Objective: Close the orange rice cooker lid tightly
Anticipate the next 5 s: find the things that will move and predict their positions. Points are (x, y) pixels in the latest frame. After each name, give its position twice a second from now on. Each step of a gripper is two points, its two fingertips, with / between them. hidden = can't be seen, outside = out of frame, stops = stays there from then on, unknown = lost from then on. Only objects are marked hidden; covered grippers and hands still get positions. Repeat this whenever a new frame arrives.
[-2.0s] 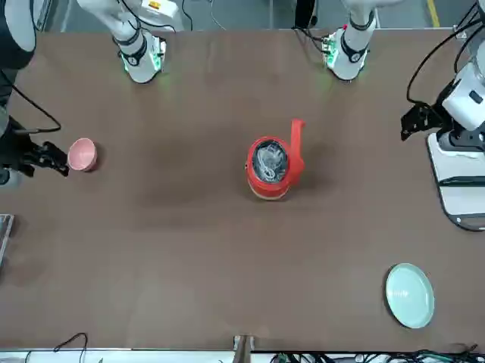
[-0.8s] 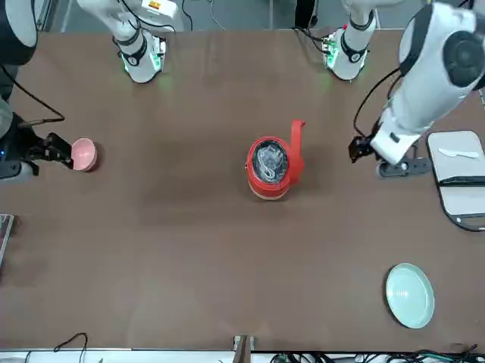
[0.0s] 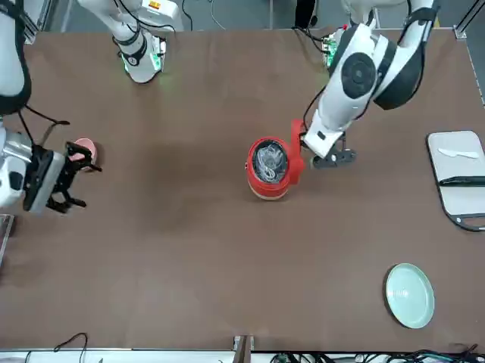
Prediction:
orange rice cooker lid: (296, 151) (280, 153) (271, 158) stops
left gripper: (101, 170)/(85, 205) (137, 184)/(133, 214) (180, 185)/(177, 211) (214, 169)/(214, 192) (227, 163)/(226, 187) (233, 163)/(231, 185) (238, 159)/(237, 181) (242, 157)/(241, 178) (243, 157)/(242, 178) (245, 158)/(244, 178) (246, 160)/(245, 177)
right gripper: (302, 150)/(327, 156) (274, 145)/(296, 151) (258, 148)/(280, 157) (257, 149)/(278, 157) (268, 153)/(289, 160) (315, 172)/(342, 166) (358, 176)/(388, 167) (394, 166)/(426, 161) (410, 152)/(445, 151) (413, 149)/(449, 149) (415, 148)/(451, 149)

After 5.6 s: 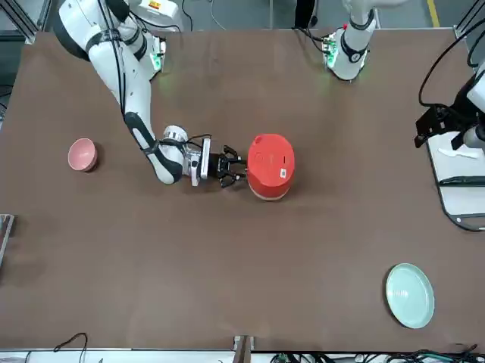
left gripper: (247, 163)/(246, 175) (248, 164)/(247, 174) (248, 165)/(247, 173) (246, 165)/(245, 178) (238, 171)/(233, 196) (221, 180)/(217, 209) (207, 187)/(205, 216) (196, 194)/(193, 225) (182, 207)/(173, 235) (168, 220)/(153, 244) (163, 224)/(144, 239)
right gripper: (417, 147)/(454, 148) (417, 147)/(454, 148) (419, 146)/(456, 148) (421, 146)/(459, 147) (422, 145)/(461, 147) (423, 145)/(462, 147) (422, 145)/(461, 147) (421, 144)/(459, 147) (415, 138)/(452, 140) (408, 132)/(444, 134) (408, 132)/(444, 134)

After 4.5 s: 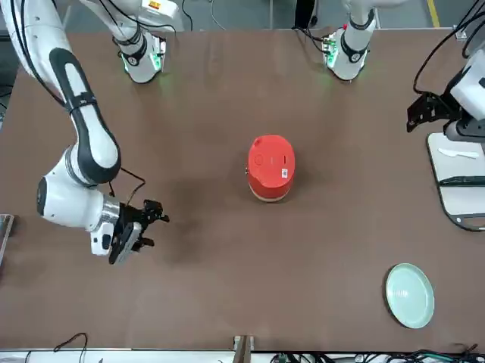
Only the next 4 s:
left gripper: (168, 220)/(153, 244) (163, 224)/(144, 239) (151, 205)/(130, 220) (135, 193)/(113, 208) (110, 183)/(85, 197) (82, 165)/(52, 173) (68, 156)/(36, 163) (69, 160)/(37, 168) (75, 167)/(43, 174)

